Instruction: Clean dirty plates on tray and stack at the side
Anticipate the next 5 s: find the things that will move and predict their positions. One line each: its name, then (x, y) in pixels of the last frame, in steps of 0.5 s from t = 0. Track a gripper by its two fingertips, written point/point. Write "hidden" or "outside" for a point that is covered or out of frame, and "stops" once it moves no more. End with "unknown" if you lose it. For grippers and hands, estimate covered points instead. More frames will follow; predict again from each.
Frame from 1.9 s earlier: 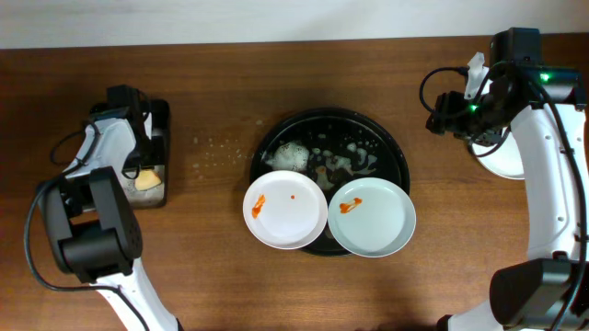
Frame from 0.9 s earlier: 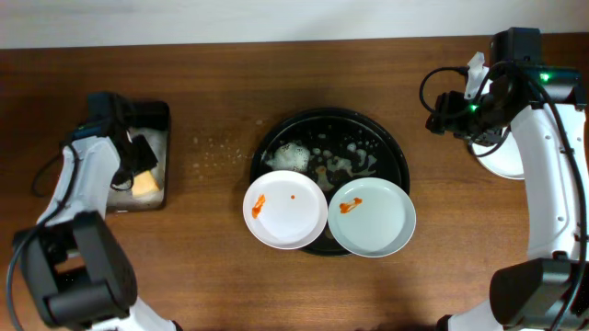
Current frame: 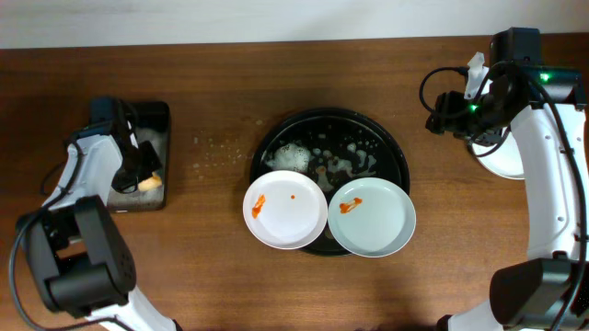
yellow sponge: (149, 181) (149, 180) (149, 179) (145, 176) (130, 157) (144, 172) (144, 172) hidden (144, 158) hidden (134, 165)
black tub of soapy water: (130, 156) (130, 156) (130, 156) (130, 156) (130, 156) (130, 156) (130, 156) (130, 156) (128, 156) (140, 160) (144, 161)
robot's left gripper: (147, 176)/(147, 176) (110, 184)/(127, 167) (141, 168)/(158, 165) (151, 173)/(151, 173) (124, 162)/(124, 162) (121, 171)/(131, 161) (134, 184)/(140, 178) (107, 177)/(107, 177) (144, 174)/(144, 174) (159, 172)/(167, 172) (170, 157)/(170, 157)

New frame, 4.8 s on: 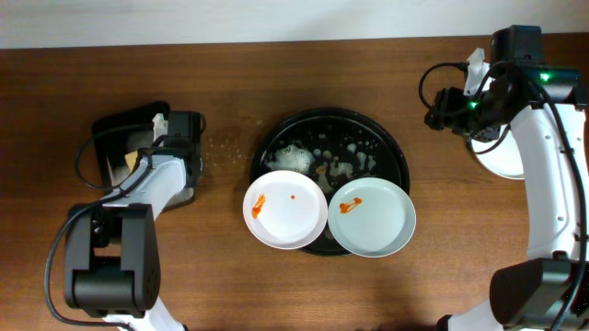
yellow sponge: (134, 164) (134, 168) (134, 172) (136, 175) (151, 179) hidden (158, 162) (144, 159) (149, 159) (150, 156) (157, 163)
robot's left gripper: (147, 166)/(147, 166) (143, 151)/(143, 151) (130, 167)/(130, 167) (125, 177)/(129, 173) (138, 164)/(151, 157) (148, 169)/(161, 164) (163, 167)/(163, 167) (158, 164)/(158, 164) (148, 152)/(148, 152) (135, 157)/(137, 155) (156, 180)/(175, 170)

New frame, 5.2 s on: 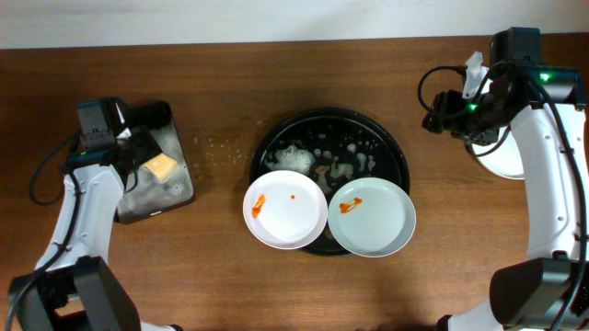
yellow sponge: (160, 166) (162, 169) (152, 163) (159, 141) (309, 172) (335, 173) (343, 169) (351, 165) (361, 173) (355, 179) (349, 183)
pale green plate: (372, 217) (372, 217) (372, 217) (372, 217) (372, 217) (372, 207) (371, 195) (371, 183) stops
robot's left gripper: (130, 154)/(152, 142) (145, 168)/(161, 156) (142, 152)/(142, 152) (159, 139)/(159, 139) (308, 166)/(308, 166) (366, 210)/(366, 210) (356, 185)/(356, 185) (352, 163)/(352, 163) (361, 171)/(361, 171) (358, 183)/(358, 183) (350, 154)/(350, 154)
robot's right gripper: (424, 124)/(450, 131) (424, 124)/(450, 131) (422, 123)/(448, 131) (420, 128)/(449, 137) (406, 168)/(432, 176) (400, 188)/(422, 197) (402, 174)/(425, 184) (401, 182)/(416, 188) (408, 195)/(412, 197) stops

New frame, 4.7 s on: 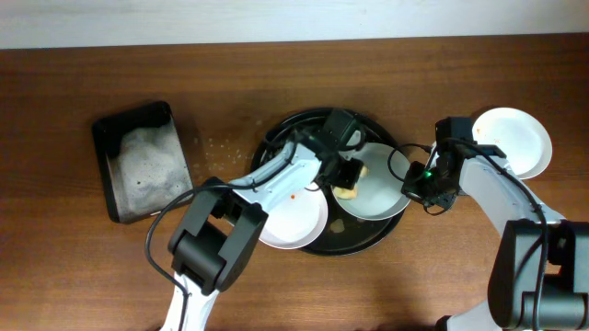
yellow sponge: (350, 181) (349, 183) (348, 186) (338, 164) (346, 164) (307, 146) (294, 142) (317, 155) (340, 169) (354, 177) (355, 175)
pale green plate: (372, 181) (372, 182) (373, 182) (371, 180) (380, 164) stops
robot's left gripper: (351, 177)/(351, 177) (366, 170)/(366, 170) (349, 180)/(349, 180) (340, 153)/(340, 153) (352, 155)/(352, 155) (312, 126)/(312, 126) (290, 141)/(290, 141) (351, 164)/(351, 164) (356, 172)/(356, 172) (363, 159)/(363, 159) (365, 164)/(365, 164)
robot's right gripper: (409, 196)/(410, 196) (409, 196)/(410, 196) (410, 196)/(410, 196) (409, 191)/(410, 191) (421, 161)/(421, 161) (421, 161)/(421, 161) (418, 163)/(418, 163) (412, 166)/(412, 166) (410, 170)/(410, 170) (417, 168)/(417, 168) (418, 168)/(418, 168)

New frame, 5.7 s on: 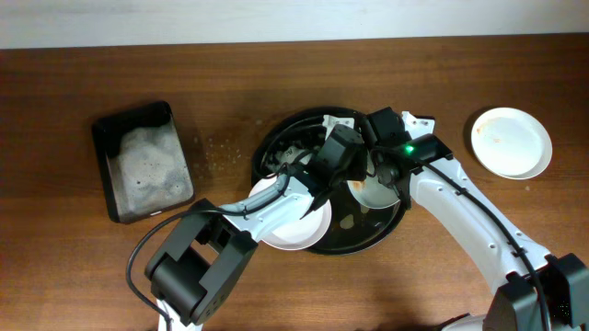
yellow sponge: (357, 172) (366, 177) (354, 150) (363, 175) (350, 171) (338, 165) (327, 158) (316, 152) (326, 148) (364, 147) (368, 122)
pale green plate: (377, 169) (379, 168) (377, 170) (377, 168) (375, 167) (392, 172) (410, 177) (428, 181) (390, 185) (390, 182) (389, 174)
robot's left gripper: (357, 152)/(357, 152) (366, 171)/(366, 171) (353, 151)/(353, 151) (364, 168)/(364, 168) (347, 163)/(347, 163) (328, 147)/(328, 147) (313, 144)/(313, 144) (314, 145)/(314, 145) (329, 138)/(329, 138) (364, 159)/(370, 160) (339, 137)/(357, 133)
robot's right gripper: (417, 169)/(417, 169) (420, 168)/(420, 168) (417, 168)/(417, 168) (417, 168)/(417, 168) (414, 167)/(414, 167) (424, 141)/(425, 141) (414, 145)/(418, 144) (391, 179)/(392, 179) (382, 156)/(398, 161) (425, 186)/(433, 190) (423, 190)/(426, 192)

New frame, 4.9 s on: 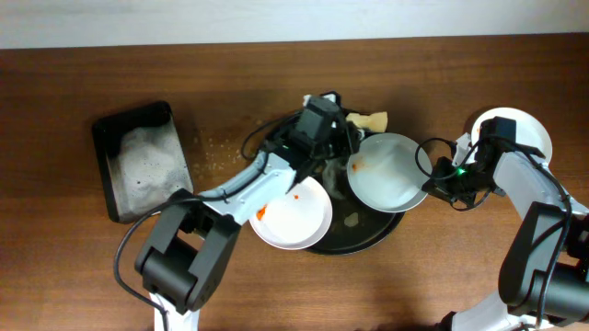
yellow sponge: (367, 121) (371, 126) (372, 127) (372, 127) (372, 127) (367, 126) (358, 142) (369, 179) (354, 172) (337, 164) (357, 180)
pale green plate: (389, 173) (389, 177) (388, 177) (388, 177) (388, 177) (387, 176) (383, 173) (383, 172) (378, 169) (367, 172) (367, 181)
white plate with orange smear: (289, 211) (289, 211) (289, 211) (289, 211) (289, 211) (291, 213) (298, 221) stops
robot's left gripper: (345, 138)/(362, 134) (349, 112)/(360, 123) (369, 135)/(372, 147) (363, 115)/(375, 135) (352, 114)/(364, 134) (357, 129)/(357, 130) (342, 132)/(342, 132) (365, 185)/(365, 185) (352, 180)/(352, 180) (327, 153)/(327, 153) (357, 173)/(369, 177)
robot's right gripper: (423, 189)/(424, 189) (433, 178)/(450, 187) (438, 175)/(456, 184) (438, 176)/(456, 184) (438, 177)/(455, 186) (438, 178)/(455, 186) (438, 176)/(455, 185) (436, 177)/(453, 186) (405, 169)/(406, 169) (398, 187)/(399, 187) (400, 190)/(400, 190)

